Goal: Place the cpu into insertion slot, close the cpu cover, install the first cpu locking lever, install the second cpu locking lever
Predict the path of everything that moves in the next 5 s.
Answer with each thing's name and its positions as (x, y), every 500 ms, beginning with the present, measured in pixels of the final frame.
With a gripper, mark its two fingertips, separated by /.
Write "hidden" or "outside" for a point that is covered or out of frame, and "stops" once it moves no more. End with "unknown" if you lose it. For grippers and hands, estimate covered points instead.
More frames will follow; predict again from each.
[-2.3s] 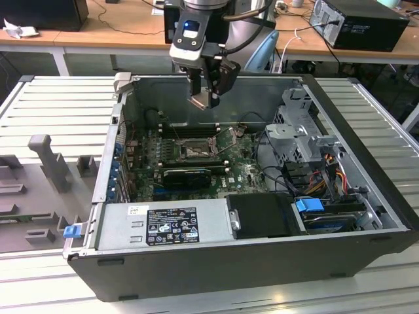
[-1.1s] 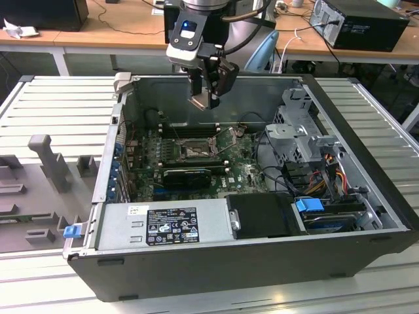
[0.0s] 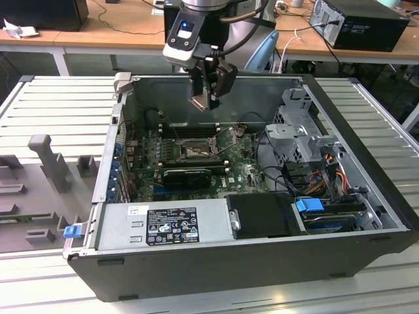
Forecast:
silver CPU chip: (204, 101) (204, 102) (205, 103) (205, 104) (206, 105) (206, 106) (206, 107) (206, 108) (206, 109) (206, 110) (206, 114)
gripper: (212, 109)/(199, 98) (212, 110)/(200, 98) (211, 111)/(201, 99) (211, 113)/(202, 100) (210, 114)/(203, 101) (210, 115)/(204, 102) (210, 116)/(204, 103) (210, 116)/(204, 103) (209, 117)/(204, 104) stops

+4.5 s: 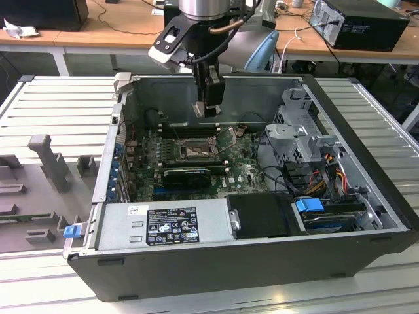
silver CPU chip: (206, 110) (206, 114) (206, 117) (205, 121) (205, 125) (204, 128) (201, 133) (200, 136) (199, 138) (198, 141) (198, 143)
gripper: (209, 118)/(204, 105) (209, 120)/(204, 107) (208, 125)/(204, 112) (208, 128)/(204, 114) (207, 131)/(204, 118) (205, 137)/(203, 124) (201, 141)/(199, 128) (200, 144)/(199, 131) (200, 148)/(198, 134) (198, 149)/(197, 136) (197, 152)/(196, 139)

